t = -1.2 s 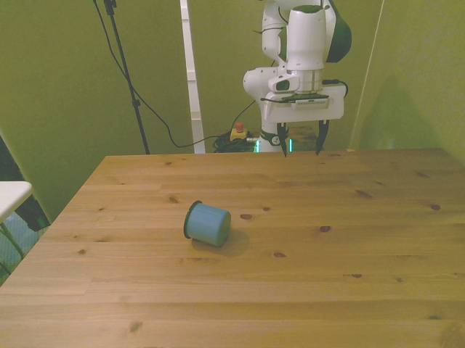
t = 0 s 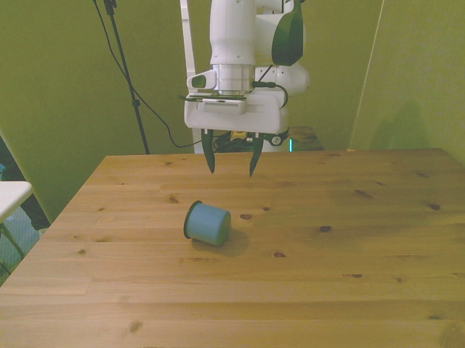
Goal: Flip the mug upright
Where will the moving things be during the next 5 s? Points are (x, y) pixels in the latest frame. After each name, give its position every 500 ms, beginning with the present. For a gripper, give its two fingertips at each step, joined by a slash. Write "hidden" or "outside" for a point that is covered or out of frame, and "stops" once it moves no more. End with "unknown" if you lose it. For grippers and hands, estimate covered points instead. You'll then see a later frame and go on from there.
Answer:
blue enamel mug: (207, 224) (207, 224) (207, 224) (207, 224) (207, 224) (207, 224) (209, 224) (213, 225) (224, 228) (229, 230) (231, 222)
gripper: (216, 168)/(251, 171) (172, 174)/(202, 179) (181, 199)/(210, 200) (197, 212)/(224, 206) (200, 219)/(226, 206) (212, 226)/(233, 207) (226, 228)/(245, 206) (230, 228)/(249, 206) (233, 226)/(247, 209) (240, 220)/(244, 215) (235, 211)/(235, 211)

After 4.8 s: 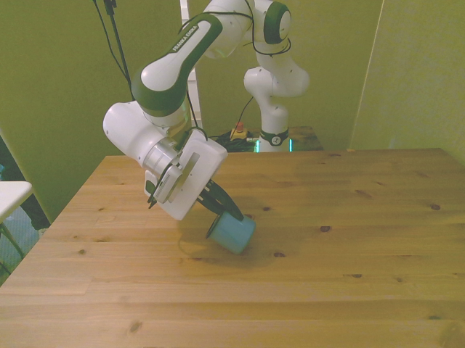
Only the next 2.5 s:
blue enamel mug: (232, 232) (229, 207) (222, 193) (224, 189) (214, 207) (214, 212)
gripper: (240, 217)/(241, 216) (240, 191)/(240, 191) (241, 188)/(241, 188) (242, 188)/(242, 188) (232, 204)/(232, 204) (232, 209)/(232, 209)

